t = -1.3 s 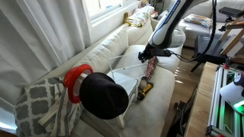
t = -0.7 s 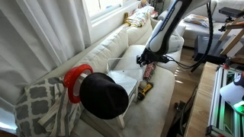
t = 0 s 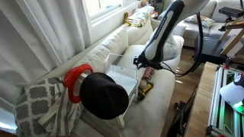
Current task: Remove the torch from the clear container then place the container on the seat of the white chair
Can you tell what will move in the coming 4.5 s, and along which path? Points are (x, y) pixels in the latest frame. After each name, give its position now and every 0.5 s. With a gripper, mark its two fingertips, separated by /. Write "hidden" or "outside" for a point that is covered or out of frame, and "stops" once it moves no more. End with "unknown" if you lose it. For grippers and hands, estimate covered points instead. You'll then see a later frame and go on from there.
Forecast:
clear plastic container: (120, 69) (120, 70) (119, 71) (119, 73) (120, 74) stops
gripper: (138, 69)/(137, 68) (138, 70)/(137, 70) (138, 72)/(136, 72) (139, 74)/(138, 74) (139, 76)/(134, 74) (140, 76)/(129, 71) (141, 67)/(130, 63) (148, 54)/(137, 54) (148, 49)/(140, 53) (146, 49)/(141, 55)

